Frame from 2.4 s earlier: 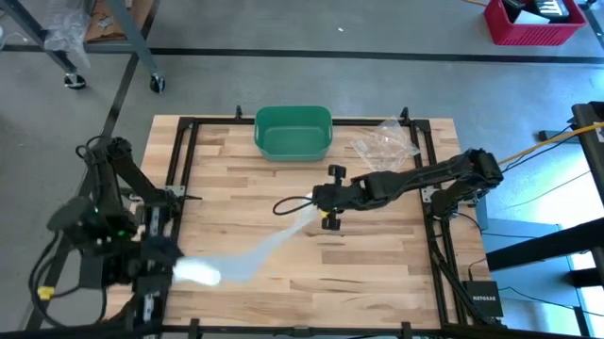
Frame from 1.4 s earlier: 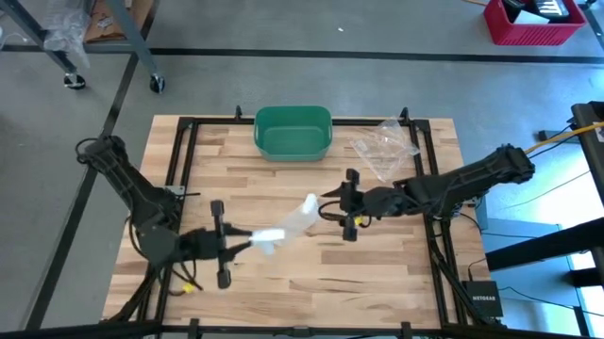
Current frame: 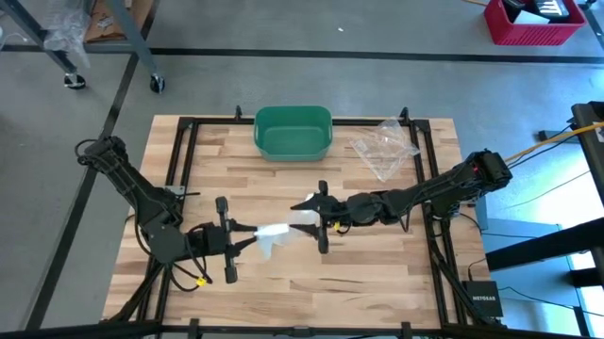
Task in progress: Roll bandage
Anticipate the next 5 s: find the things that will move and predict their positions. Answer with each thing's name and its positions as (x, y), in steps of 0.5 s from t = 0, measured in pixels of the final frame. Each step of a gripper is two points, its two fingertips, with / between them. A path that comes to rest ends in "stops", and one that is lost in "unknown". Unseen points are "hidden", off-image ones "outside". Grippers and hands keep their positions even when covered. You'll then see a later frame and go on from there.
white gauze bandage: (279, 230) (281, 231) (279, 233) (277, 232) (277, 227) (272, 216) (266, 202) (248, 212) (260, 222) (269, 205) (268, 195)
robot's left gripper: (266, 230)/(267, 234) (266, 230)/(266, 234) (266, 232)/(267, 236) (267, 230)/(268, 235) (267, 226)/(267, 230) (257, 206)/(258, 211) (239, 183)/(240, 189) (221, 201)/(221, 207) (240, 219)/(240, 225) (256, 188)/(257, 193) (254, 173)/(255, 178)
robot's right gripper: (290, 225)/(291, 209) (291, 230)/(291, 213) (279, 245)/(277, 227) (269, 248)/(268, 231) (268, 234)/(268, 232) (298, 222)/(298, 220) (321, 213)/(319, 193) (286, 212)/(286, 198) (275, 233)/(272, 219) (280, 229)/(277, 211) (274, 232)/(275, 215)

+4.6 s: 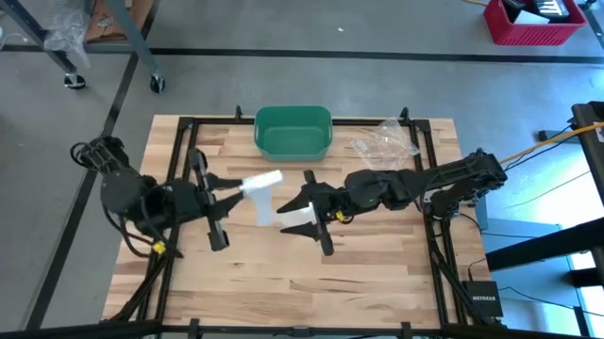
white gauze bandage: (270, 201) (268, 193) (263, 192) (250, 194) (245, 198) (249, 204) (252, 211) (256, 207) (271, 198) (281, 187) (281, 197)
robot's left gripper: (255, 182)/(256, 187) (254, 170)/(256, 175) (253, 174)/(254, 178) (197, 181)/(197, 187) (198, 181)/(198, 187) (228, 188)/(228, 194) (239, 196)/(240, 200) (251, 194)/(251, 198) (279, 164)/(279, 169) (287, 147)/(288, 152) (286, 173)/(287, 178)
robot's right gripper: (280, 231)/(277, 212) (270, 231)/(272, 214) (263, 208)/(266, 200) (281, 229)/(281, 228) (283, 203)/(284, 192) (293, 226)/(290, 205) (264, 226)/(263, 210) (274, 226)/(273, 207) (307, 231)/(309, 206) (298, 213)/(301, 190) (292, 206)/(294, 183)

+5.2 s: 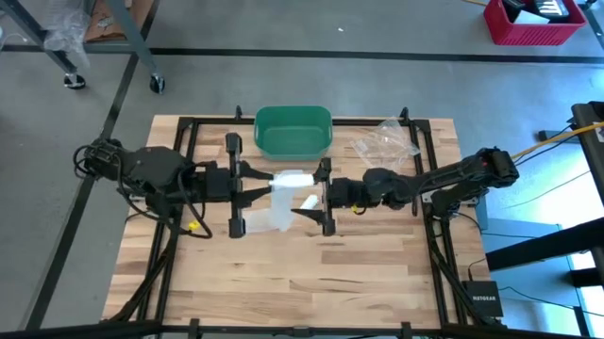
white gauze bandage: (281, 200) (287, 204) (286, 207) (289, 213) (300, 235) (310, 257) (300, 252) (285, 207) (286, 214) (289, 212) (293, 211)
robot's left gripper: (285, 178)/(286, 183) (292, 185)/(292, 190) (289, 189)/(289, 194) (283, 180)/(284, 185) (293, 188)/(293, 190) (288, 205)/(288, 208) (283, 234)/(283, 236) (280, 245)/(280, 248) (282, 233)/(282, 235) stops
robot's right gripper: (290, 209)/(290, 183) (279, 214)/(277, 189) (282, 211)/(282, 209) (295, 243)/(294, 243) (311, 285)/(311, 284) (314, 302)/(314, 301) (288, 217)/(288, 216) (264, 169)/(265, 164) (255, 181)/(259, 162) (259, 184)/(265, 165) (262, 186)/(268, 165)

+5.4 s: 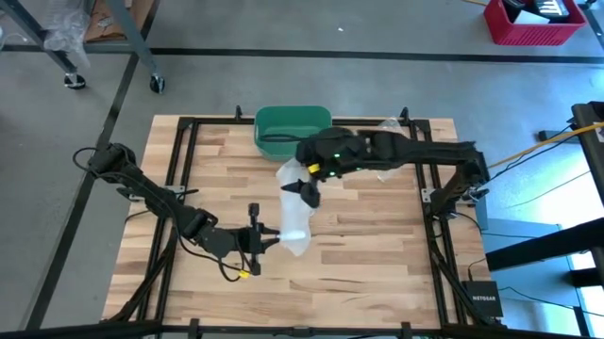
white gauze bandage: (295, 210) (303, 215) (302, 222) (302, 230) (301, 236) (301, 242) (299, 233) (297, 211) (293, 226) (298, 222) (302, 214)
robot's left gripper: (286, 235)/(286, 238) (287, 233)/(287, 236) (287, 233)/(287, 236) (288, 234)/(288, 236) (288, 232)/(289, 234) (289, 232)/(289, 234) (286, 247)/(285, 249) (267, 279)/(266, 281) (247, 303)/(245, 306) (247, 301)/(245, 304) (257, 281)/(256, 283)
robot's right gripper: (282, 189)/(286, 168) (316, 190)/(322, 165) (340, 219)/(342, 194) (342, 247)/(344, 223) (312, 260)/(313, 238) (306, 258)/(306, 249) (298, 229)/(298, 229) (337, 144)/(337, 143) (351, 123)/(351, 123) (351, 129)/(355, 124) (342, 156)/(348, 140)

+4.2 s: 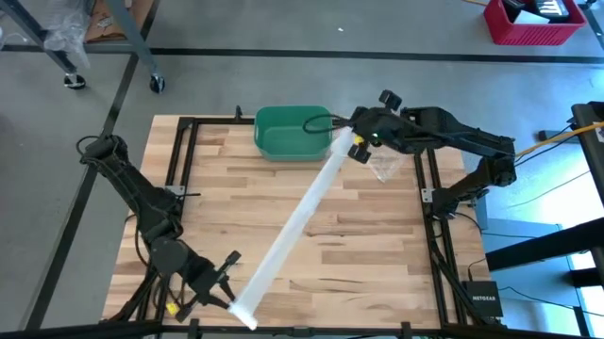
white gauze bandage: (293, 231) (301, 217) (303, 213) (296, 226) (284, 234) (284, 223) (284, 220) (279, 223) (271, 230) (270, 232) (275, 230)
robot's left gripper: (241, 308)/(239, 310) (253, 292)/(251, 295) (258, 275)/(257, 277) (243, 284)/(241, 287) (249, 267)/(247, 269) (262, 239)/(261, 242) (270, 223)/(270, 226) (268, 236)/(267, 239) (260, 248)/(259, 251) (264, 224)/(264, 227) (268, 220)/(268, 224)
robot's right gripper: (357, 120)/(357, 119) (347, 138)/(354, 126) (349, 157)/(355, 141) (348, 171)/(354, 156) (346, 171)/(352, 157) (324, 222)/(324, 201) (289, 232)/(289, 211) (280, 220)/(280, 219) (279, 225)/(279, 223) (295, 235)/(295, 219) (287, 227)/(288, 212)

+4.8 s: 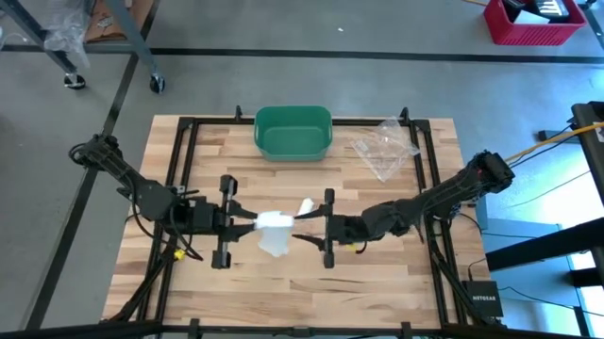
robot's left gripper: (268, 220)/(268, 224) (268, 221)/(268, 224) (271, 216)/(271, 219) (263, 230)/(262, 234) (257, 231)/(257, 235) (266, 228)/(266, 231) (265, 227)/(265, 231) (267, 227)/(267, 230) (267, 234)/(267, 237) (267, 233)/(267, 237) (261, 236)/(261, 239)
robot's right gripper: (291, 233)/(291, 217) (284, 239)/(282, 224) (271, 235)/(270, 219) (268, 231)/(268, 230) (272, 241)/(272, 241) (271, 243)/(270, 232) (288, 239)/(288, 221) (282, 238)/(281, 217) (277, 230)/(276, 209) (272, 227)/(271, 225) (287, 223)/(287, 223)

